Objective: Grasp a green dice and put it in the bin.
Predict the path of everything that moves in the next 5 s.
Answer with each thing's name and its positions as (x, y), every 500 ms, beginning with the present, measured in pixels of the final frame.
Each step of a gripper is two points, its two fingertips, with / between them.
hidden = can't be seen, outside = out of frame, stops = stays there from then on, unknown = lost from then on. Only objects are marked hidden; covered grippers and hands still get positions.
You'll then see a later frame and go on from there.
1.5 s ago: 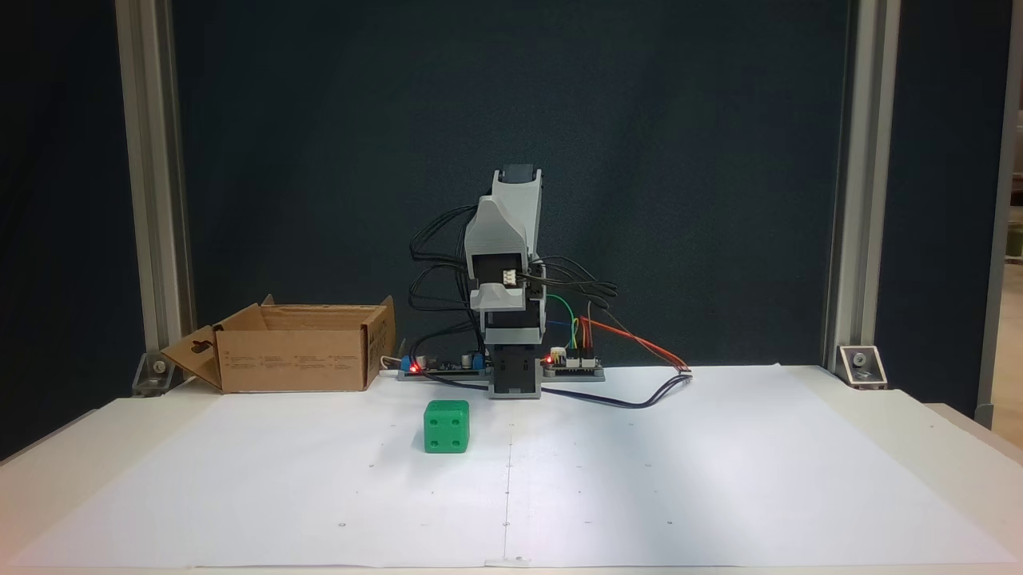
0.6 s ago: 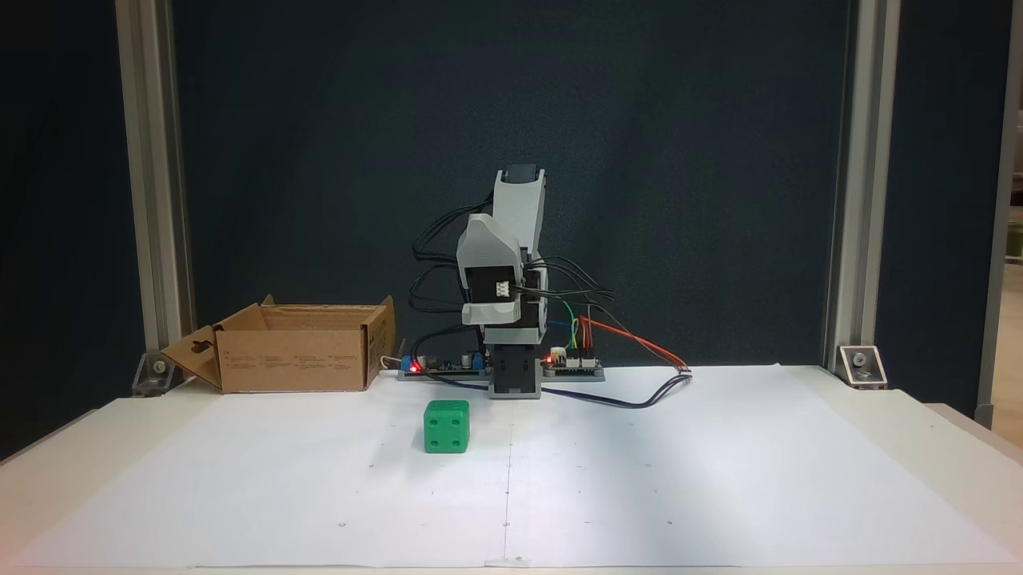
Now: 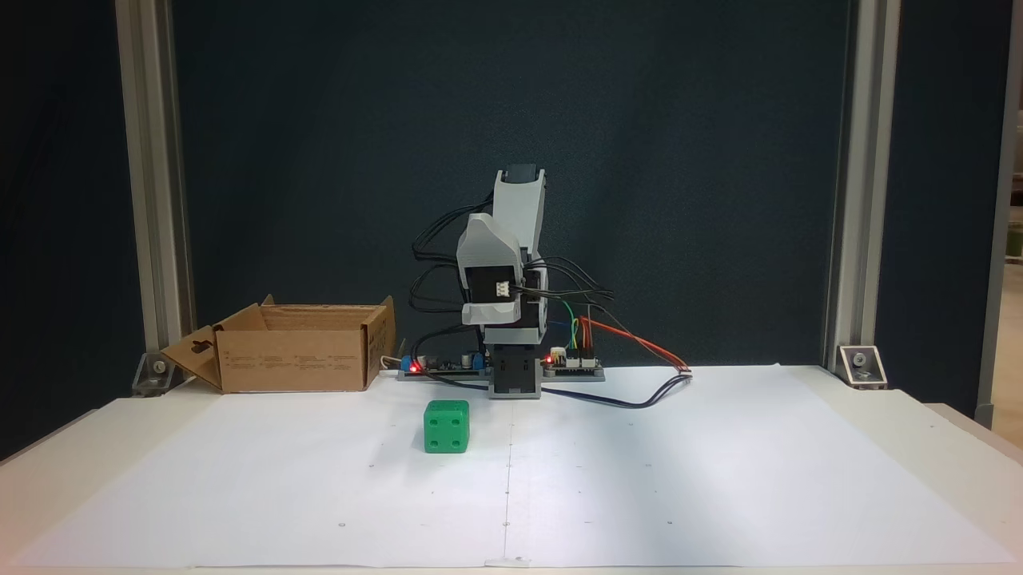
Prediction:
grey robot gripper: (476, 217)/(481, 227) (476, 221)/(480, 231) (474, 234)/(480, 247) (466, 355)/(483, 414) (460, 312)/(482, 349) (455, 300)/(472, 312) (447, 305)/(462, 307) (438, 323)/(454, 320) (440, 378)/(456, 369) (443, 410)/(457, 394) (443, 421)/(457, 405)

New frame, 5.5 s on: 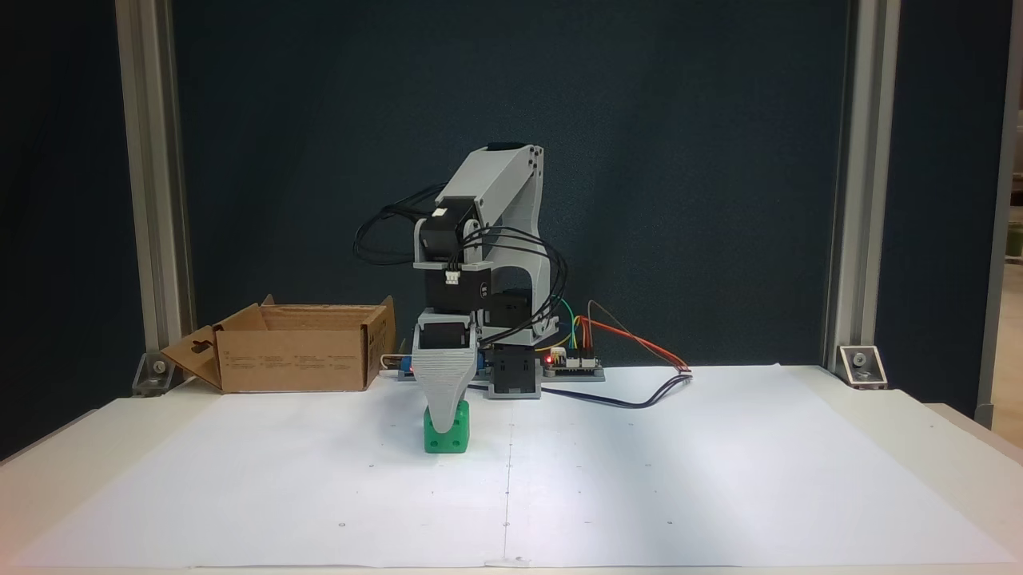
green dice: (446, 426) (447, 426) (447, 425) (447, 409) (445, 330) (380, 235) (323, 254) (309, 300) hidden hidden hidden
grey robot gripper: (443, 431)/(457, 415) (441, 440)/(456, 423) (439, 448)/(455, 431) (437, 439)/(453, 422) (430, 355)/(451, 345) (347, 245)/(393, 257) (292, 262)/(343, 273) (273, 301)/(326, 308) (249, 286)/(309, 303) (224, 187)/(296, 248) (484, 198)/(500, 273)

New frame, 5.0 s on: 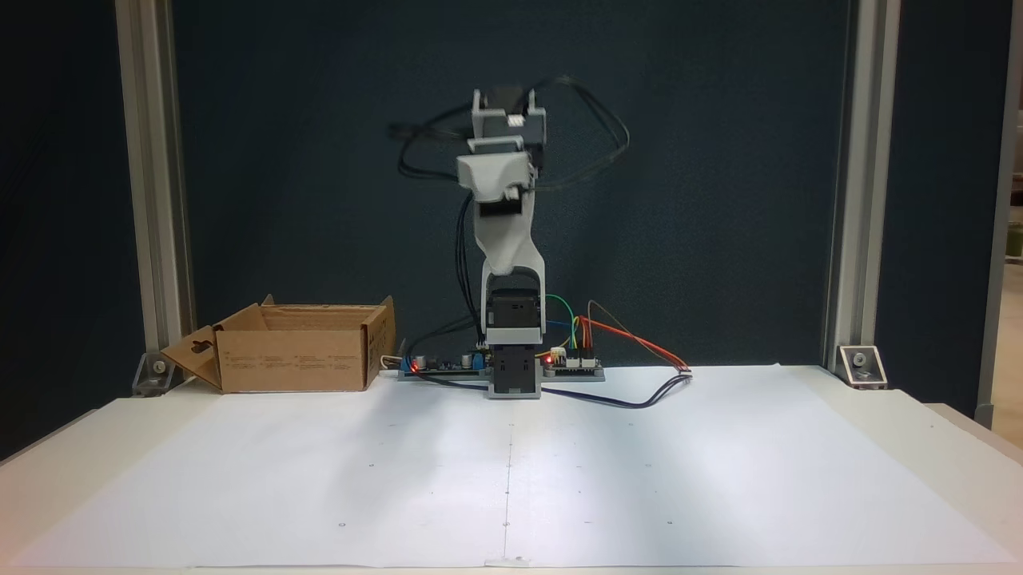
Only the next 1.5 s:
grey robot gripper: (484, 198)/(500, 273) (500, 235)/(509, 328) (497, 305)/(504, 389) (496, 272)/(504, 340)

